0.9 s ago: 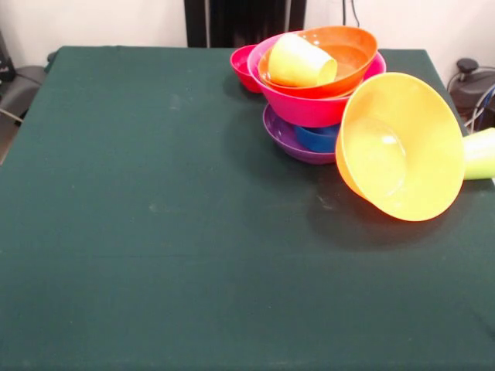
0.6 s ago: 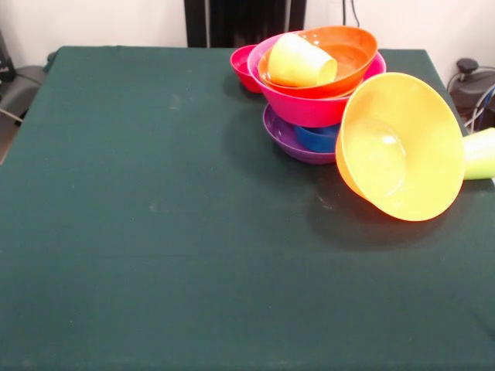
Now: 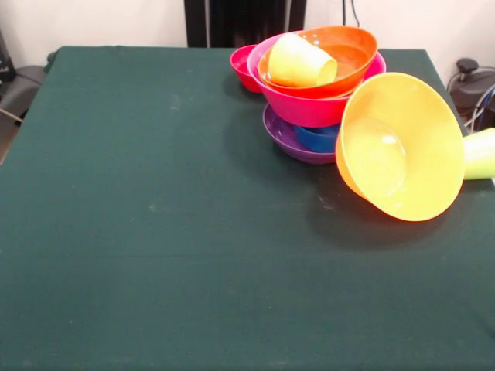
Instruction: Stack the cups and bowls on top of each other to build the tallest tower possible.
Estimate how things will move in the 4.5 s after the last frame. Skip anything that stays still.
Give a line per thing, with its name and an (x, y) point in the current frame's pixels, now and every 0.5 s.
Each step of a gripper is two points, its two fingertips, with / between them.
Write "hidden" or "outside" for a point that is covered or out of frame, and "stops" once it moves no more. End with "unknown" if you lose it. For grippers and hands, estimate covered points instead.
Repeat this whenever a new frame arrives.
pink plastic cup: hidden hidden hidden hidden hidden hidden (199, 6) (205, 17) (238, 18) (288, 13)
gripper: outside outside outside outside outside outside outside outside (243, 6)/(243, 6) (299, 0)/(299, 0)

